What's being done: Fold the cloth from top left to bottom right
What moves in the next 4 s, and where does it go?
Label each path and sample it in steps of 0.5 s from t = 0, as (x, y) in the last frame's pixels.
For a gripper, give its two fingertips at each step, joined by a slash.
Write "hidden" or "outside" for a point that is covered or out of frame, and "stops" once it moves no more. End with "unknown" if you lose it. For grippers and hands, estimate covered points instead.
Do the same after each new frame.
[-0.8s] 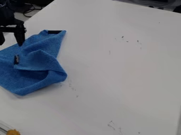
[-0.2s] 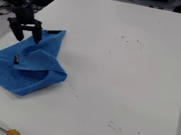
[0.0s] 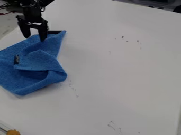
blue cloth: (32, 64) (32, 64) (32, 64) (32, 64) (31, 65) (30, 66) (30, 67) (30, 68) (30, 68)
robot gripper: (27, 38)/(42, 41) (39, 33)/(52, 37) (43, 33)/(53, 36) (47, 32)/(55, 35) (38, 36)/(45, 38) (26, 41)/(32, 44) (13, 46)/(18, 49) (6, 50)/(16, 52) (3, 51)/(21, 55)

